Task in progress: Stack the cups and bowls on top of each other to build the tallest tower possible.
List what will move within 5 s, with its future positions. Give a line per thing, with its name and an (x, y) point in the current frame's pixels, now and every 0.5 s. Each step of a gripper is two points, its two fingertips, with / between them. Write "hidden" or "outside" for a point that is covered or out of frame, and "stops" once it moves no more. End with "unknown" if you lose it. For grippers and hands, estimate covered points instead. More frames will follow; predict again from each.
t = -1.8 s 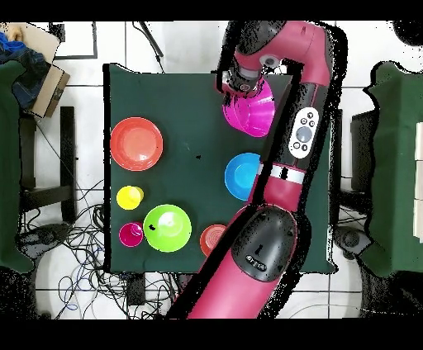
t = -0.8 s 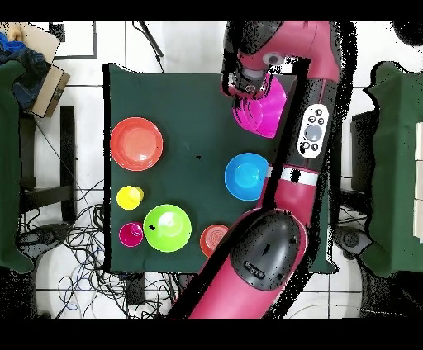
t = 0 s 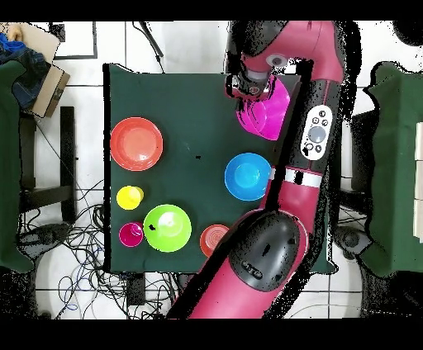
large magenta bowl: (264, 108) (264, 108) (267, 109) (271, 108) (274, 105) (273, 105) (273, 105) (275, 103) (272, 101) (260, 99) (243, 99)
gripper: (242, 107)/(242, 107) (241, 107)/(241, 107) (245, 109)/(245, 109) (249, 106)/(249, 106) (252, 106)/(252, 106) (250, 107)/(250, 107) (250, 109)/(250, 109) (252, 108)/(252, 108) (250, 107)/(250, 107) (237, 109)/(237, 109) (221, 112)/(221, 112)

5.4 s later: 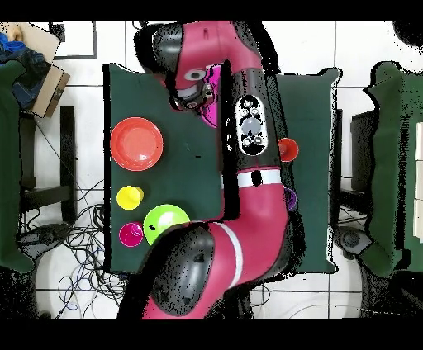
large magenta bowl: (225, 96) (210, 93) (217, 95) (226, 94) (231, 92) (237, 88) (238, 87) (238, 87) (238, 89) stops
gripper: (200, 112)/(200, 112) (181, 106)/(181, 106) (192, 109)/(192, 109) (201, 106)/(201, 106) (205, 102)/(205, 102) (211, 97)/(211, 97) (212, 96)/(212, 96) (212, 96)/(212, 96) (211, 96)/(211, 96) stops

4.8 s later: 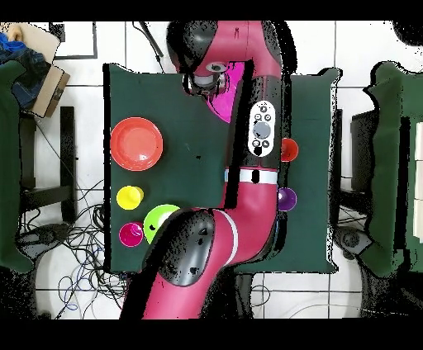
large magenta bowl: (237, 91) (236, 92) (235, 93) (233, 94) (232, 93) (233, 96) (235, 98) (235, 100) stops

